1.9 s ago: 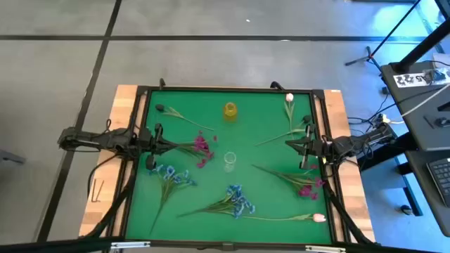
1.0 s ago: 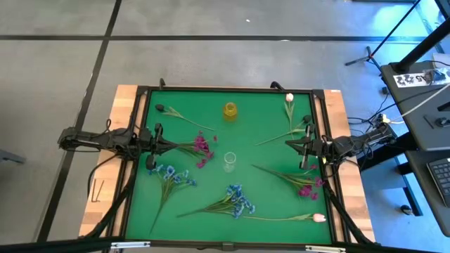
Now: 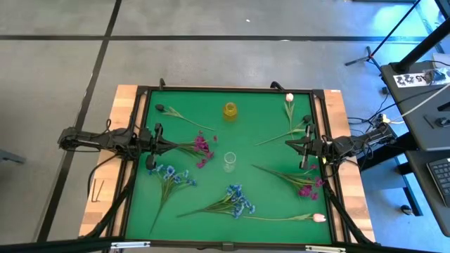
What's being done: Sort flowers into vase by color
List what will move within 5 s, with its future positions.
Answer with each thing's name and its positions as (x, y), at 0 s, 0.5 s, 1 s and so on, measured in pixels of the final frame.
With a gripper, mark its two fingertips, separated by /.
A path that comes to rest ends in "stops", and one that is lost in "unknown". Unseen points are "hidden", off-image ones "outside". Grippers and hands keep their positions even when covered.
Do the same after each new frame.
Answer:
robot's right gripper: (286, 143)/(286, 142) (286, 143)/(286, 142) (289, 143)/(289, 142) (292, 132)/(292, 131) (292, 125)/(293, 125) (290, 126)/(291, 126) (289, 138)/(294, 137) (284, 127)/(294, 128) (281, 130)/(290, 132) (283, 133)/(292, 136) (286, 131)/(294, 134)

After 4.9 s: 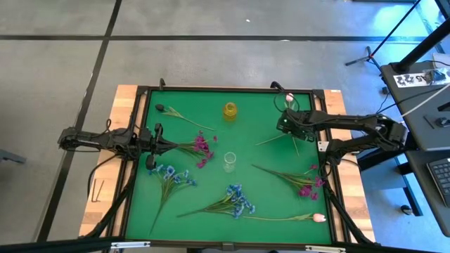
black tulip: (289, 132) (290, 131) (291, 130) (290, 116) (289, 91) (275, 91) (250, 93) (236, 85) (227, 80) stops
robot's right gripper: (286, 131)/(294, 134) (289, 129)/(294, 131) (291, 128)/(291, 128) (293, 123)/(293, 123) (288, 94)/(288, 94) (269, 98)/(269, 98) (247, 93)/(247, 93) (234, 79)/(234, 79) (229, 83)/(229, 83) (230, 89)/(233, 85) (240, 91)/(244, 84)

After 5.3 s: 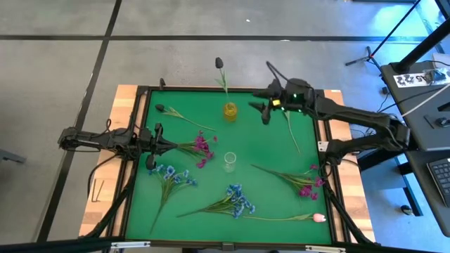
pale pink tulip: (288, 117) (288, 117) (288, 117) (288, 117) (288, 117) (287, 117) (284, 110) (279, 103) (271, 99) (258, 113) (243, 123)
robot's left gripper: (177, 147)/(177, 147) (176, 146)/(176, 146) (175, 143)/(175, 143) (176, 136)/(176, 136) (176, 135)/(176, 135) (176, 138)/(176, 138) (176, 138)/(175, 142) (177, 135)/(176, 144) (189, 136)/(188, 145) (192, 132)/(193, 141) (191, 129)/(193, 138)
robot's right gripper: (248, 105)/(251, 97) (265, 138)/(268, 131) (277, 136)/(283, 130) (285, 125)/(290, 123) (287, 123)/(291, 121) (285, 125)/(289, 123) (287, 118)/(287, 118) (275, 99)/(275, 99) (264, 111)/(264, 111) (250, 127)/(250, 127) (237, 136)/(237, 136)

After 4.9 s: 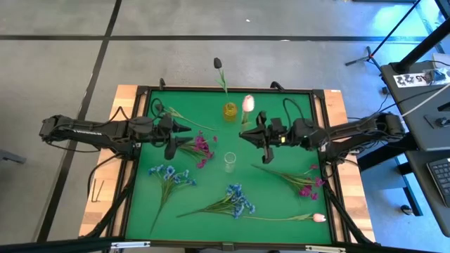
pale pink tulip: (245, 122) (235, 128) (232, 126) (230, 126) (232, 125) (233, 126) (233, 129) (232, 132) stops
robot's left gripper: (192, 130)/(193, 138) (191, 129)/(193, 138) (191, 130)/(193, 139) (191, 131)/(192, 139) (191, 131)/(192, 139) (191, 131)/(192, 139) (190, 130)/(192, 138) (190, 131)/(192, 139) (186, 138)/(188, 146) (181, 142)/(183, 150) (178, 141)/(180, 149)
robot's right gripper: (239, 135)/(239, 135) (232, 140)/(232, 140) (228, 140)/(228, 139) (228, 146)/(228, 139) (230, 150)/(230, 139) (231, 152)/(231, 140) (233, 154)/(234, 142) (247, 153)/(249, 141) (259, 146)/(262, 135) (263, 141)/(266, 129) (261, 143)/(263, 131)

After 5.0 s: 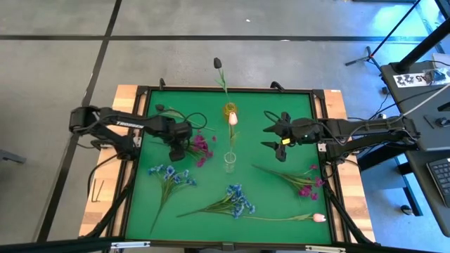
purple flower bunch: (190, 147) (190, 144) (193, 134) (199, 112) (204, 87) (207, 77) (217, 73) (218, 72) (217, 70) (219, 68) (226, 51)
robot's left gripper: (178, 141)/(180, 149) (178, 144)/(179, 149) (183, 140)/(183, 140) (193, 123)/(193, 124) (201, 103)/(202, 103) (208, 96)/(208, 96) (220, 92)/(220, 93) (222, 93)/(222, 93) (221, 91)/(221, 92) (220, 91)/(221, 96) (202, 88)/(203, 97)
robot's right gripper: (261, 143)/(263, 131) (260, 142)/(262, 130) (260, 142)/(262, 130) (259, 138)/(261, 125) (258, 126)/(260, 112) (248, 105)/(249, 91) (228, 101)/(228, 88) (221, 106)/(220, 94) (221, 103)/(221, 101) (223, 99)/(223, 98) (232, 83)/(232, 83)

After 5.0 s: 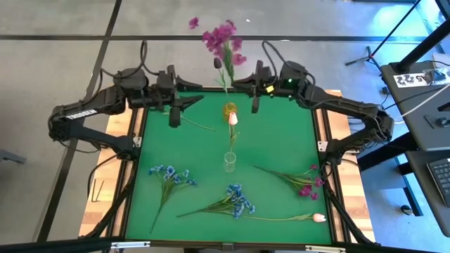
purple flower bunch: (226, 51) (245, 53) (248, 63) (241, 69) (234, 71) (231, 72) (231, 72) (226, 72) (222, 82) (221, 92) (223, 96)
robot's left gripper: (202, 88)/(203, 97) (194, 96)/(196, 104) (197, 103)/(199, 110) (198, 104)/(199, 112) (199, 107)/(200, 115) stops
robot's right gripper: (232, 83)/(232, 83) (242, 85)/(242, 85) (240, 92)/(240, 91) (236, 96)/(236, 96) (231, 97)/(231, 97) (230, 99)/(231, 99) (231, 98)/(231, 98) (228, 98)/(228, 97) (228, 104)/(228, 104) (228, 109)/(229, 104) (236, 109)/(238, 103)

